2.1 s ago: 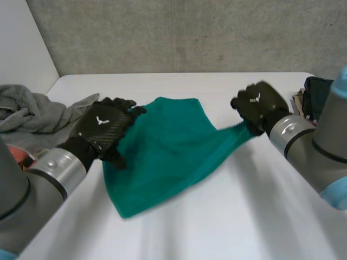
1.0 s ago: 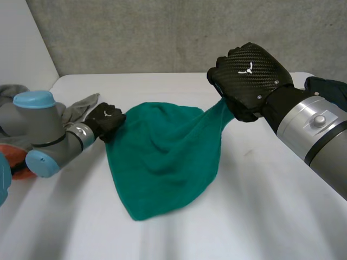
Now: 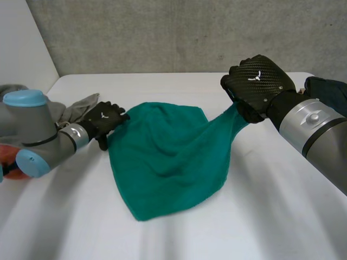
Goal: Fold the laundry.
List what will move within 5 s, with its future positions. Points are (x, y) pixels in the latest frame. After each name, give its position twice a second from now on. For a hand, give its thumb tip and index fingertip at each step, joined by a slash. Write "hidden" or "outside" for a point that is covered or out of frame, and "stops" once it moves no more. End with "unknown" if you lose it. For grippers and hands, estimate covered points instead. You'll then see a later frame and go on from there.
green towel: (169, 155) (182, 154) (195, 152) (204, 151) (200, 152) (199, 151) (199, 150) (199, 148) (193, 150) (187, 151) (188, 150)
left robot hand: (104, 148)/(128, 116) (118, 153)/(139, 123) (132, 157)/(149, 129) (139, 169)/(153, 139) (120, 209)/(132, 165) (122, 212)/(132, 168) (138, 191)/(146, 157) (154, 170)/(159, 146) (130, 168)/(138, 132) (106, 166)/(117, 117) (115, 187)/(124, 144)
right robot hand: (239, 109)/(230, 94) (244, 102)/(236, 87) (249, 94)/(242, 80) (250, 103)/(242, 86) (236, 177)/(219, 144) (234, 194)/(217, 160) (240, 174)/(228, 148) (247, 153)/(240, 136) (248, 157)/(239, 140) (249, 161)/(237, 144) (249, 158)/(239, 141)

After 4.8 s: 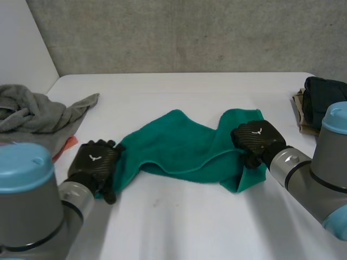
green towel: (187, 151) (189, 148) (155, 147) (155, 158) (160, 162) (158, 161) (150, 152) (159, 135) (176, 53) (169, 93) (173, 121)
left robot hand: (111, 201)/(123, 148) (121, 166)/(125, 138) (87, 122)/(93, 105) (91, 117)/(98, 103) (95, 114)/(102, 99) (92, 114)/(98, 99) (90, 115)/(96, 102) (79, 115)/(87, 101) (78, 5)/(83, 0) (94, 107)/(101, 93) (83, 152)/(92, 125)
right robot hand: (247, 161)/(235, 144) (253, 153)/(243, 137) (284, 111)/(273, 103) (257, 148)/(241, 115) (234, 211)/(214, 174) (234, 206)/(214, 171) (235, 173)/(222, 154) (299, 97)/(291, 87) (285, 3)/(280, 0) (267, 92)/(261, 79) (272, 124)/(266, 110)

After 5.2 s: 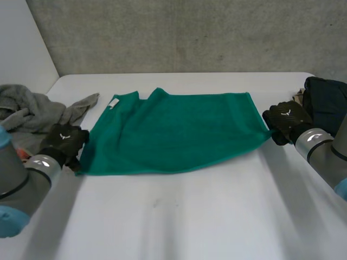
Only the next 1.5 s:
left robot hand: (78, 170)/(88, 138) (81, 175)/(94, 148) (81, 158)/(90, 138) (80, 147)/(88, 132)

